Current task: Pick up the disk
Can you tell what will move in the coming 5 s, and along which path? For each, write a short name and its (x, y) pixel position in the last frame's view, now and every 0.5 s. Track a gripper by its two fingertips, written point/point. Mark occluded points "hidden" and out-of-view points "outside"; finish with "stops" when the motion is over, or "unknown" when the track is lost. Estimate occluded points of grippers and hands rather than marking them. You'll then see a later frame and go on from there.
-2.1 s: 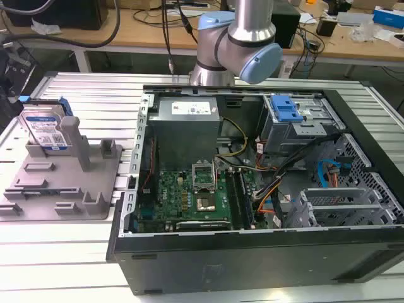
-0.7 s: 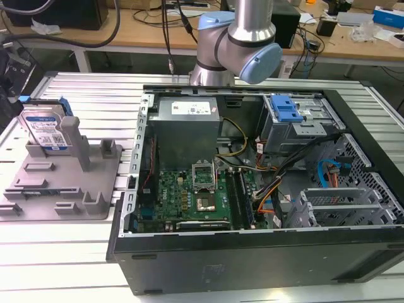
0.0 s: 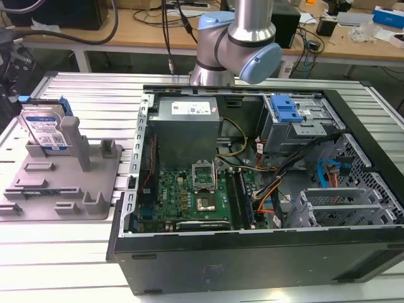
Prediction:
robot gripper: (11, 117)/(20, 109) (10, 117)/(18, 110) (10, 118)/(17, 110) (11, 118)/(16, 109) (12, 118)/(15, 108) (14, 117)/(14, 107) (17, 114)/(13, 106) (20, 111)/(12, 105) (21, 110)/(12, 104) (16, 116)/(15, 106) (11, 122)/(18, 107)

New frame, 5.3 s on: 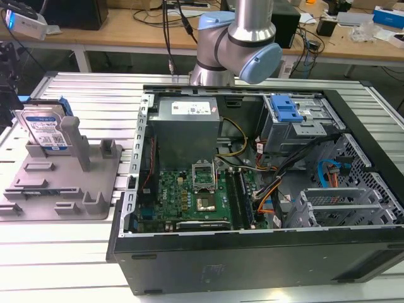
robot gripper: (8, 126)/(20, 108) (8, 126)/(20, 108) (13, 115)/(19, 99) (15, 105)/(19, 91) (15, 95)/(20, 84) (15, 97)/(21, 86) (15, 99)/(21, 88) (15, 101)/(21, 90) (16, 104)/(21, 92) (16, 105)/(22, 94) (17, 107)/(22, 95)

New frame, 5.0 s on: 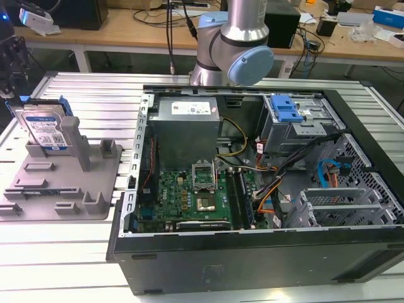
robot gripper: (17, 107)/(22, 95) (18, 108)/(23, 97) (19, 110)/(24, 98) (20, 112)/(25, 100) (21, 114)/(26, 102) (22, 117)/(27, 104) (23, 118)/(28, 106) (24, 119)/(28, 107) (24, 120)/(28, 108) (25, 121)/(28, 110) (26, 121)/(28, 113)

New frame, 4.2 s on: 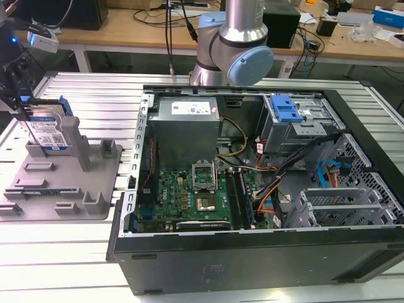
hard disk in blue caddy: (44, 127) (44, 127) (44, 127) (44, 127) (44, 126) (42, 122) (36, 111) (27, 92) (20, 78) (14, 64) (11, 57)
robot gripper: (25, 121)/(28, 109) (25, 121)/(28, 111) (26, 120)/(28, 113) (26, 120)/(28, 113) (26, 120)/(28, 114) (24, 116)/(25, 110) (17, 103)/(19, 97) (6, 82)/(8, 75) (0, 69)/(1, 63) outside outside

